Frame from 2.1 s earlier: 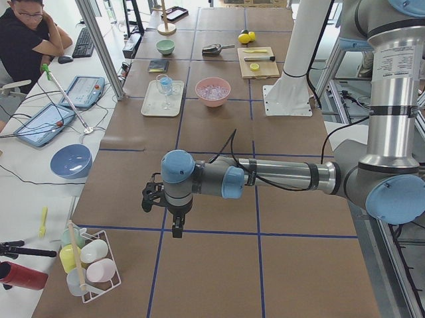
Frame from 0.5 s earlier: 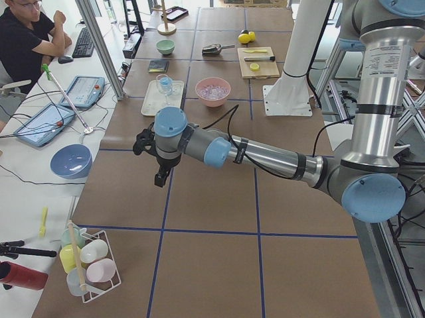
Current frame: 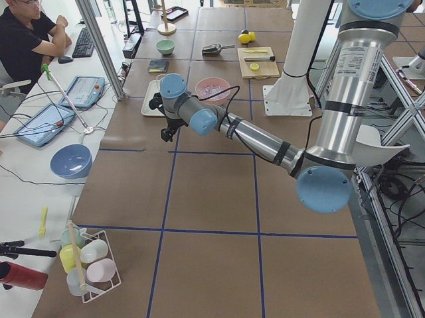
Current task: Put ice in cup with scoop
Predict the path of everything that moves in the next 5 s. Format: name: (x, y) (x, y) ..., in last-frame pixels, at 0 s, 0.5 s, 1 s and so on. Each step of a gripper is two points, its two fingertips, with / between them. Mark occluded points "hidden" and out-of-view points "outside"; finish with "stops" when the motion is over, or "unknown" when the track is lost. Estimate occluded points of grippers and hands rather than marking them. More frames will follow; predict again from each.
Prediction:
metal scoop: (215, 49) (215, 49) (215, 49) (215, 49) (215, 49) (215, 49) (215, 49) (215, 49) (210, 44) (206, 40) (202, 36)
robot's left gripper: (172, 135)/(187, 123) (179, 125)/(195, 115) (185, 120)/(200, 111) stops
robot's right gripper: (201, 9)/(201, 6) (206, 24)/(206, 19) (215, 37)/(216, 32) (226, 47)/(224, 40) (230, 51)/(228, 44) (230, 52)/(229, 47) (230, 51)/(230, 49) (230, 51)/(230, 50) (226, 48)/(225, 47) (222, 44)/(221, 43) (219, 41)/(218, 39)

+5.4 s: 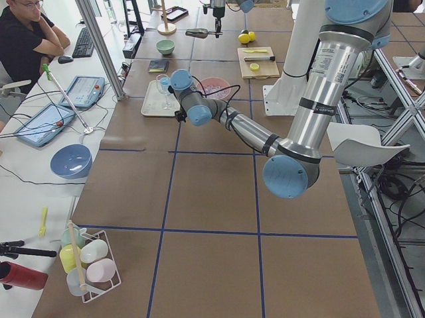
metal scoop: (200, 33) (198, 33) (196, 34) (194, 34) (193, 35) (193, 36) (194, 36) (196, 36) (198, 37) (203, 40) (205, 42)
robot's left gripper: (185, 121)/(200, 111) (185, 120)/(200, 111) (185, 119)/(201, 110) (185, 118)/(201, 109) (185, 116)/(200, 107) (183, 112)/(199, 104) (185, 109)/(201, 101) (193, 111)/(208, 106) (205, 113)/(220, 111) (217, 110)/(231, 109) (211, 109)/(226, 107)
robot's right gripper: (217, 38)/(216, 37) (215, 38)/(214, 37) (214, 39)/(213, 38) (211, 40)/(211, 39) (213, 40)/(211, 38) (210, 34)/(208, 33) (210, 33)/(208, 32) (212, 30)/(209, 29) (211, 28)/(209, 26) (213, 30)/(210, 29) (215, 31)/(212, 30)

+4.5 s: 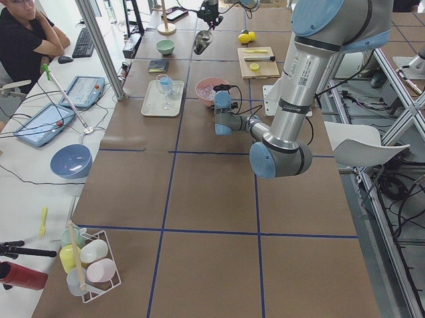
metal scoop: (203, 40) (205, 42) (206, 45) (207, 51) (208, 57) (209, 64) (210, 69) (210, 71) (211, 74) (212, 77) (212, 80)
robot's left gripper: (217, 109)/(232, 108) (211, 110)/(226, 107) (208, 108)/(223, 106) stops
robot's right gripper: (213, 30)/(210, 29) (215, 31)/(212, 30) (216, 32)/(212, 32) (216, 37)/(213, 36) (216, 39)/(213, 38) (217, 43)/(213, 42) (216, 46)/(213, 46) (217, 48)/(214, 47) (217, 50)/(214, 50) (217, 55)/(214, 54) (216, 58)/(213, 58)

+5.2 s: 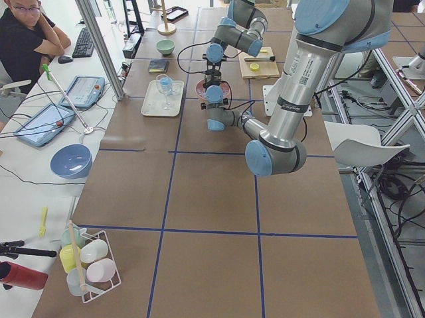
metal scoop: (212, 81) (212, 82) (212, 82) (212, 82) (212, 82) (212, 81) (212, 81) (211, 78) (209, 76) (202, 67) (193, 56)
robot's left gripper: (207, 108)/(221, 105) (206, 108)/(221, 105) (205, 107)/(220, 105) (203, 107)/(218, 105) (202, 107)/(217, 105) (201, 107)/(216, 105) (200, 107)/(215, 105) (200, 107)/(215, 105) (200, 108)/(215, 105) (200, 110)/(215, 107) (196, 118)/(211, 114)
robot's right gripper: (216, 60)/(213, 60) (215, 63)/(212, 63) (216, 63)/(213, 62) (215, 66)/(212, 65) (215, 68)/(212, 68) (215, 72)/(212, 71) (215, 74)/(212, 73) (214, 75)/(211, 74) (213, 74)/(210, 73) (209, 66)/(206, 66) (201, 53)/(198, 53)

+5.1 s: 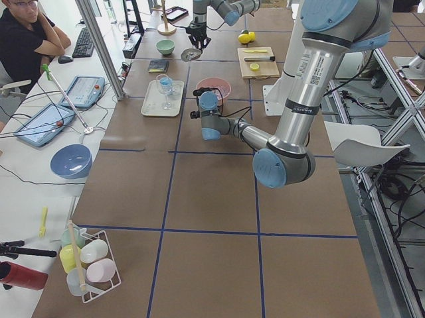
metal scoop: (192, 54) (186, 53) (180, 52) (175, 52) (175, 54) (174, 60) (174, 65) (175, 66) (175, 65) stops
robot's left gripper: (194, 120)/(210, 116) (182, 133)/(198, 126) (166, 143)/(183, 134) (164, 147)/(180, 135) (163, 153)/(178, 141) (161, 159)/(176, 144) (163, 161)/(177, 146) stops
robot's right gripper: (200, 52)/(197, 51) (197, 45)/(194, 43) (195, 46)/(193, 45) (193, 48)/(191, 46) (194, 51)/(192, 49) (192, 55)/(191, 53) (193, 59)/(191, 57) (193, 59)/(192, 58) (194, 55)/(192, 53) (193, 51)/(191, 49) (193, 47)/(191, 45)

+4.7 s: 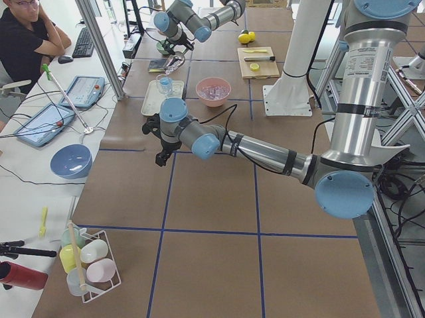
metal scoop: (175, 62) (176, 61) (176, 60) (179, 53) (185, 40) (190, 27) (196, 23) (202, 21) (204, 27) (208, 34) (211, 41)
robot's left gripper: (163, 164)/(177, 148) (163, 163)/(177, 148) (163, 163)/(177, 148) (162, 161)/(175, 146) (160, 157)/(174, 142) (157, 151)/(171, 137) (155, 144)/(170, 131) (154, 139)/(170, 126) stops
robot's right gripper: (193, 49)/(191, 47) (193, 47)/(191, 45) (193, 46)/(190, 44) (194, 43)/(192, 42) (200, 29)/(198, 28) (207, 24)/(205, 23) (214, 22)/(213, 20) (220, 21)/(219, 20) (221, 31)/(221, 29) (226, 37)/(226, 36) (230, 43)/(229, 42)

